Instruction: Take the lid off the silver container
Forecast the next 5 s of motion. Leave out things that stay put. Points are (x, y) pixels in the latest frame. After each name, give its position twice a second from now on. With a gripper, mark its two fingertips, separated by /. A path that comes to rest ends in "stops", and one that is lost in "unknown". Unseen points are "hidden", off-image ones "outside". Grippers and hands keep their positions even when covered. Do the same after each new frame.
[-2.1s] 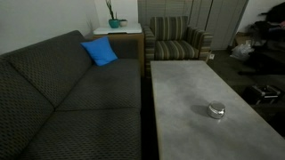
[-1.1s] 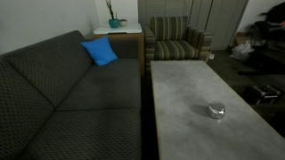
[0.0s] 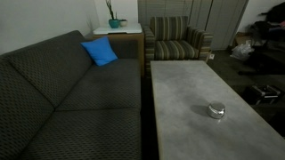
gripper: outside outside outside outside outside outside outside outside outside (241, 20)/(227, 24) (241, 18)/(226, 22)

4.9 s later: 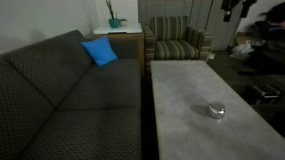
gripper: (241, 17)/(227, 21) (236, 34)/(222, 39) (233, 70)/(221, 74) (230, 76)/(219, 81) (230, 76)/(219, 80) (230, 80)/(219, 85) (229, 89)/(219, 94) (223, 98)/(217, 103) (224, 105)/(213, 107) (224, 108)/(209, 108) (224, 109)/(208, 109)

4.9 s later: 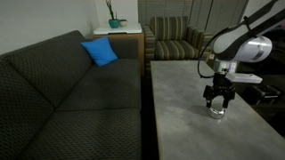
gripper: (224, 107)/(209, 108) (223, 118)/(205, 117) (233, 116)/(214, 115) (233, 114)/(214, 113) (231, 109)/(213, 110) (229, 107)/(213, 109) (230, 103)/(215, 106) (227, 101)/(213, 103) (225, 102)/(211, 104) (223, 104)/(212, 105) (223, 104)/(212, 104)

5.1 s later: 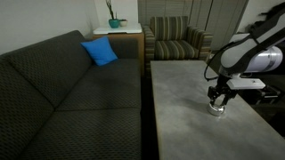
silver lid: (217, 104) (217, 104) (217, 104) (215, 105) (216, 107) (222, 108) (228, 107) (226, 117) (222, 130) (219, 131) (219, 131)
silver container: (216, 108) (216, 108) (216, 109) (214, 111) (214, 113) (220, 115) (225, 116) hidden hidden (226, 116) (226, 116)
gripper: (223, 104)/(212, 104) (223, 104)/(212, 104) (223, 104)/(211, 104) (221, 105)/(209, 106) (222, 108)/(209, 108) (228, 109)/(215, 110) (234, 107)/(223, 110) (232, 108)/(222, 111) (225, 125)/(215, 130) (223, 130)/(212, 134) (222, 127)/(211, 130)

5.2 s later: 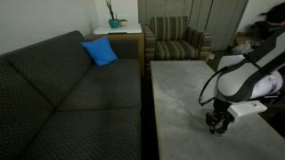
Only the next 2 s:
gripper: (223, 129)/(212, 132) (225, 131)/(213, 135) (227, 134)/(212, 138) stops

